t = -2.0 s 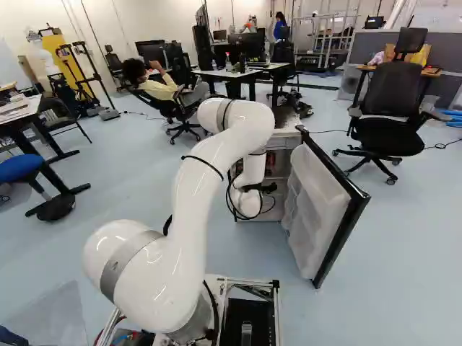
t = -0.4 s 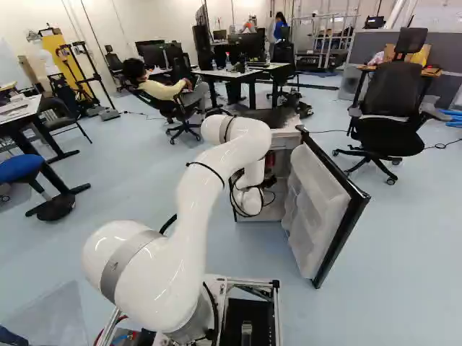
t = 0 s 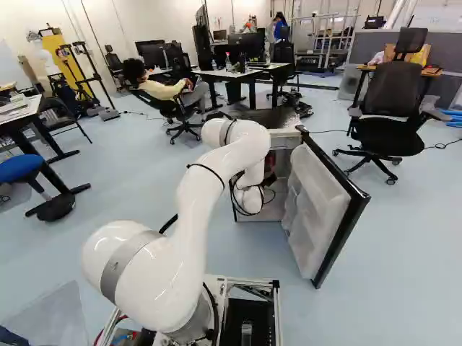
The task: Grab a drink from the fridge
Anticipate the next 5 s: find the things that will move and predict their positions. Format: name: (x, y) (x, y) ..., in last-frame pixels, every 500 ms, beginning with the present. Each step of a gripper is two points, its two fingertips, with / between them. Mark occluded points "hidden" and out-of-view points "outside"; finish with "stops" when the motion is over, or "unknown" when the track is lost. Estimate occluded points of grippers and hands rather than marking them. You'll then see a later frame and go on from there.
robot gripper: (250, 177)/(275, 177) (249, 176)/(274, 176) (247, 177)/(272, 177) (245, 177)/(271, 177) (244, 176)/(270, 176) (244, 175)/(270, 175) (243, 173)/(269, 173) (243, 170)/(268, 170) (243, 169)/(266, 169) (246, 169)/(262, 169) (247, 168)/(259, 168)

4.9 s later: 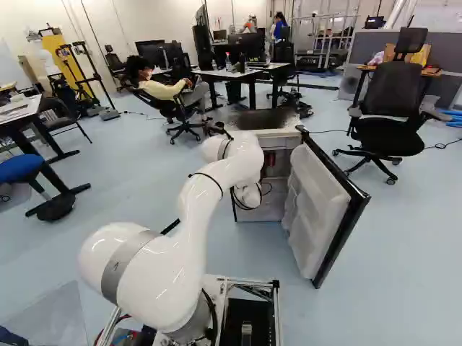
red soda can: hidden hidden hidden hidden (253, 163) (253, 160) (253, 158) (253, 155) (253, 151) (253, 145) (253, 138)
robot gripper: (247, 169)/(259, 169) (247, 168)/(259, 168) (247, 167)/(260, 167) (247, 165)/(260, 165) (247, 163)/(261, 163) (246, 160)/(261, 160) (246, 158)/(262, 158) (246, 155)/(262, 155) (246, 151)/(262, 151) (246, 145)/(263, 145) (246, 137)/(262, 137)

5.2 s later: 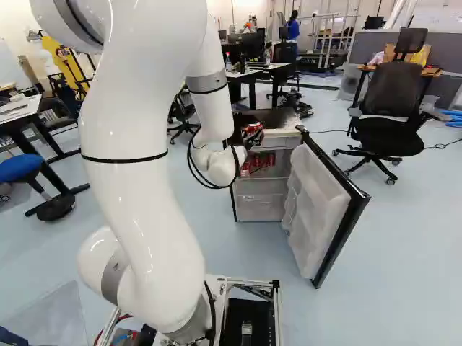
red soda can: (253, 134) (252, 126) (251, 121) stops
robot gripper: (246, 134)/(262, 133) (245, 126)/(261, 125) (244, 121)/(259, 119) (244, 118)/(258, 116) (244, 118)/(258, 116) (244, 118)/(259, 117) (245, 119)/(260, 117) (241, 118)/(266, 116) (241, 119)/(268, 118) (247, 121)/(274, 122) (261, 121)/(285, 124)

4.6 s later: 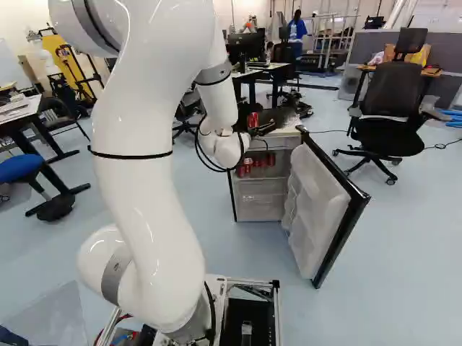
robot gripper: (248, 121)/(275, 123) (264, 121)/(288, 125) (281, 122)/(302, 128) (300, 128)/(318, 137) (313, 134)/(327, 147) (320, 135)/(331, 148) (329, 133)/(339, 143) (341, 131)/(348, 140) (347, 136)/(354, 146) (354, 141)/(359, 152) (358, 148)/(363, 161)

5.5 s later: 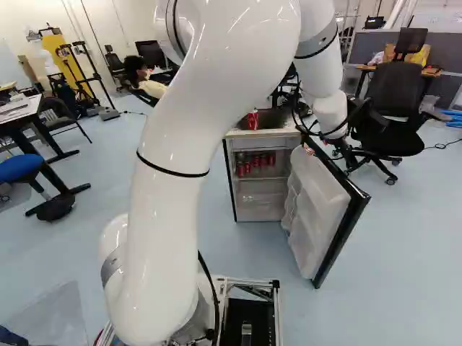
black mini fridge door with white lining: (323, 208) (323, 208) (323, 208) (314, 210) (287, 209) (276, 203) (270, 198) (265, 192) (264, 188) (263, 185) (264, 182)
robot gripper: (352, 156)/(353, 169) (350, 158)/(352, 172) (349, 159)/(350, 172) (346, 162)/(345, 175) (341, 167)/(337, 178) (334, 172)/(328, 182) (326, 170)/(321, 182) (318, 169)/(313, 182) (293, 174)/(310, 179) (275, 180)/(308, 175) (266, 179)/(301, 170)

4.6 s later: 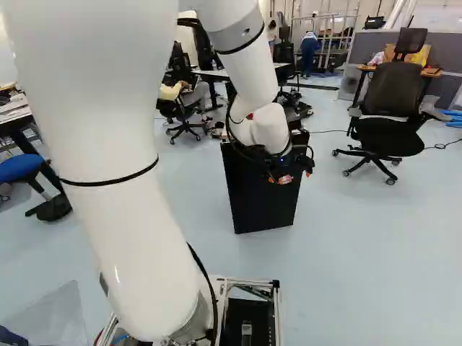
robot gripper: (272, 181)/(308, 174) (264, 178)/(299, 169) (258, 174)/(292, 164) (254, 169)/(285, 159) (250, 165)/(280, 156) (246, 162)/(276, 154) (243, 159)/(273, 153) (241, 157)/(271, 153) stops

